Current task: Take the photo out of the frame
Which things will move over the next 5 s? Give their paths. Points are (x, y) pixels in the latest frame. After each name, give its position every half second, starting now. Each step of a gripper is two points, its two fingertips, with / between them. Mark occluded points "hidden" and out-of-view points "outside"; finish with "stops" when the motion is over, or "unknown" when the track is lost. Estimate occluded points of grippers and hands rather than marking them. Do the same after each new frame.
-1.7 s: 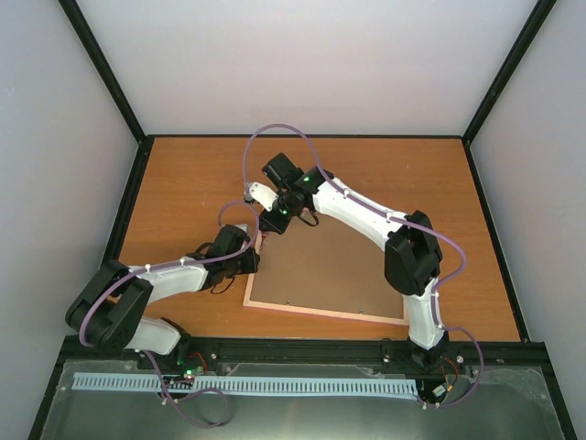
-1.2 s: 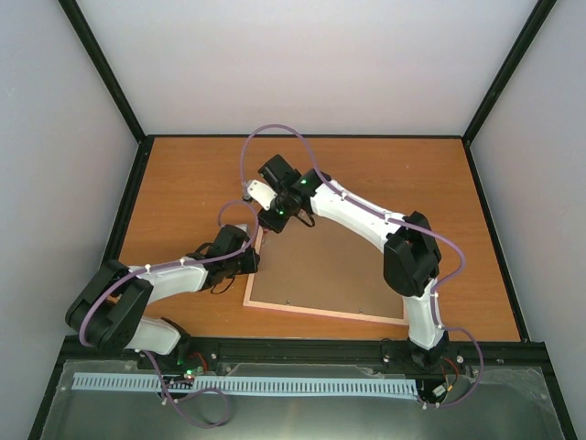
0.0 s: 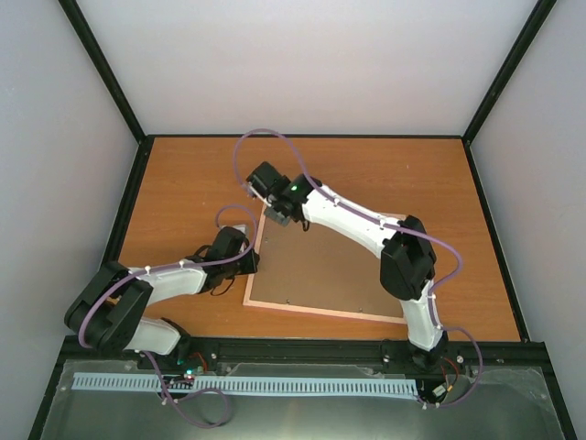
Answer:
wooden picture frame: (330, 261) (328, 262) (327, 263) (327, 263) (327, 261) (319, 229) (316, 223) (316, 223) (320, 226) (319, 234) (316, 244)
red-handled screwdriver: (277, 216) (301, 210) (319, 223) (321, 246) (320, 256) (323, 249) (328, 241) stops
robot's left gripper: (253, 259)/(257, 258) (251, 261)/(256, 261) (244, 248)/(259, 246) (245, 273)/(260, 271) (247, 275)/(255, 274) (230, 208)/(246, 206) (240, 232)/(256, 225) (246, 256)/(259, 245) (253, 254)/(260, 248) (244, 236)/(250, 233) (244, 222)/(256, 219)
robot's right gripper: (282, 203)/(285, 199) (293, 203)/(296, 198) (322, 215)/(325, 211) (319, 242)/(321, 237) (321, 252)/(322, 247) (324, 244)/(326, 239) (330, 235)/(332, 231) stops

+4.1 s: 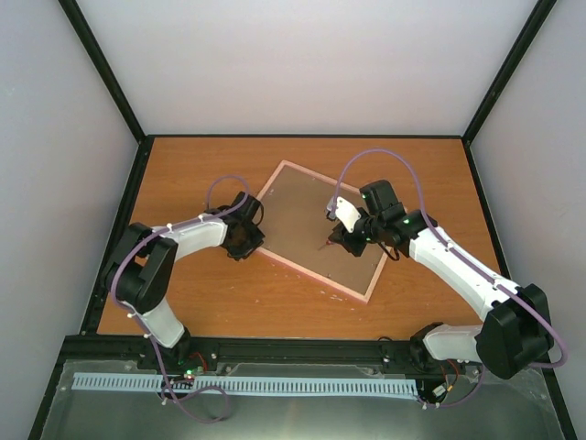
wooden picture frame: (320, 226) (318, 236) (316, 245) (315, 249) (316, 250) (322, 254) (326, 261) stops
red-handled screwdriver: (331, 241) (332, 241) (332, 241) (332, 241) (331, 240) (323, 230) (304, 220) (289, 216) (289, 212) stops
robot's left gripper: (252, 251)/(258, 245) (246, 231)/(251, 228) (244, 218)/(258, 214) (255, 244)/(270, 239) (255, 253)/(264, 250) (265, 249)/(269, 248) (270, 248)/(274, 247) stops
robot's right gripper: (331, 237)/(334, 232) (332, 237)/(334, 233) (333, 237)/(335, 232) (332, 237)/(334, 233) (331, 238)/(334, 234) (324, 225)/(327, 221) (299, 215)/(301, 212) (287, 211)/(289, 208) (287, 205)/(290, 203) stops

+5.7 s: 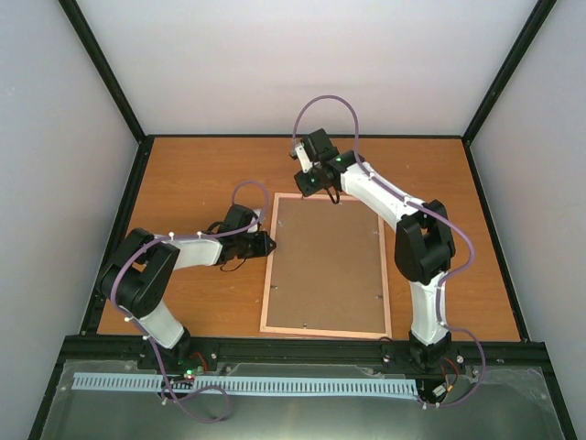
wooden picture frame: (326, 264) (326, 264) (326, 264) (325, 265) (325, 265) (325, 265) (326, 264) (330, 262) (339, 254) stops
red-handled screwdriver: (304, 192) (287, 210) (287, 207) (295, 204) (304, 216) (312, 239) (313, 241) (313, 240) (302, 258) (294, 269) (292, 264)
robot's left gripper: (271, 247)/(275, 247) (271, 247)/(275, 247) (271, 247)/(275, 247) (271, 247)/(275, 246) (264, 238)/(276, 237) (261, 294)/(272, 293) (259, 312)/(269, 311) (266, 305)/(272, 304) (276, 292)/(281, 291) stops
robot's right gripper: (302, 184)/(306, 181) (283, 205)/(287, 202) (284, 202)/(288, 199) (295, 194)/(299, 192) (309, 206)/(313, 203) (310, 240)/(312, 236) (315, 235)/(318, 230) (316, 233)/(319, 229) (304, 253)/(305, 248) (294, 264)/(295, 259) (293, 259)/(294, 254)

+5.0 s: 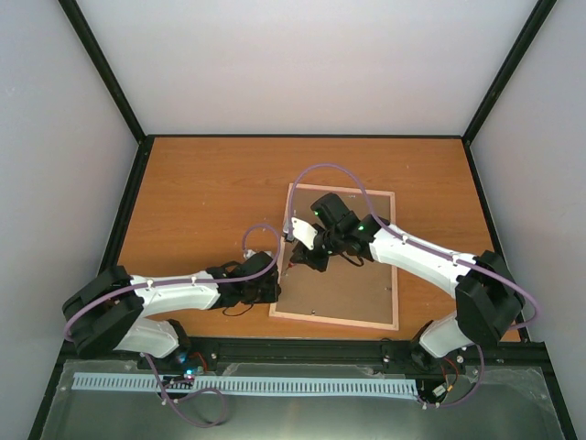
wooden picture frame: (338, 255) (337, 255) (336, 255) (334, 256) (330, 249) (321, 231) (320, 230) (320, 230) (320, 230) (320, 229) (319, 225)
red-handled screwdriver: (292, 263) (292, 260) (293, 259) (297, 259) (308, 250) (329, 225) (330, 225) (331, 222) (332, 221) (333, 221) (339, 217)
robot's left gripper: (274, 291)/(279, 291) (273, 291)/(278, 291) (273, 291)/(278, 291) (269, 292)/(274, 292) (262, 281)/(267, 281) (250, 238)/(275, 236) (242, 239)/(274, 241) (235, 246)/(256, 237) (256, 293)/(273, 285) (251, 285)/(268, 277) (224, 248)/(239, 239)
robot's right gripper: (293, 258)/(294, 253) (293, 255)/(294, 251) (292, 255)/(293, 250) (297, 256)/(298, 251) (313, 241)/(315, 236) (328, 221)/(331, 217) (329, 220)/(332, 216) (332, 218)/(335, 214) stops

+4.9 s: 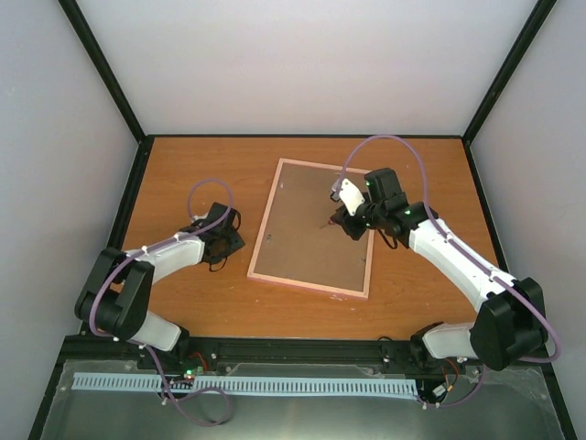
wooden picture frame: (319, 225) (319, 225) (322, 223) (326, 221) (318, 230) (310, 240) (303, 248) (308, 243) (328, 258) (329, 262) (329, 264)
red-handled screwdriver: (333, 222) (376, 185) (379, 192) (382, 200) (375, 217) (368, 235) (362, 249) (365, 260) (350, 262) (319, 229) (291, 217)
robot's left gripper: (223, 250)/(238, 240) (246, 266)/(264, 258) (266, 275)/(285, 267) (255, 264)/(275, 255) (227, 249)/(247, 241) (215, 277)/(235, 266) (221, 285)/(238, 274) (227, 251)/(232, 248) (248, 233)/(253, 232) (244, 217)/(262, 213) (243, 263)/(257, 260)
robot's right gripper: (334, 217)/(337, 213) (371, 175)/(375, 172) (369, 175)/(373, 172) (381, 190)/(385, 186) (363, 236)/(366, 231) (358, 243)/(361, 238) (358, 243)/(361, 238) (361, 255)/(363, 250) (349, 260)/(351, 255) (321, 219)/(323, 215) (284, 213)/(286, 209)

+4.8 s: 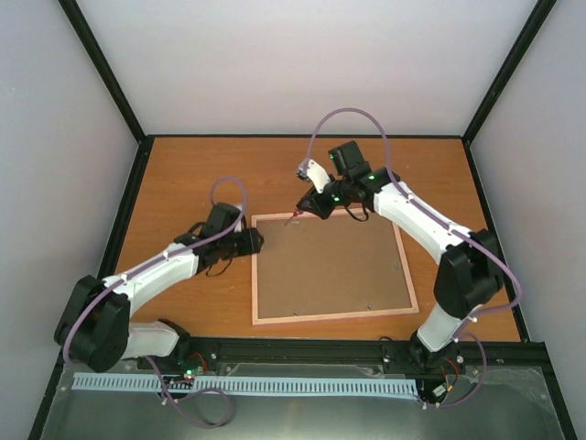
red-handled screwdriver: (299, 212) (277, 227) (270, 234) (268, 236) (267, 235) (271, 230) (281, 236) (294, 259) (308, 282) (307, 294) (299, 292)
robot's left gripper: (246, 242)/(262, 239) (244, 275)/(258, 272) (249, 276)/(259, 274) stops
robot's right gripper: (298, 206)/(301, 203) (271, 224)/(274, 221) (268, 230)/(270, 226) (266, 232)/(268, 229) (265, 230)/(268, 226) (267, 222)/(270, 218) (280, 229)/(283, 225) (307, 261)/(308, 256) (311, 283)/(311, 278) (306, 292)/(306, 287) (296, 293)/(296, 288)

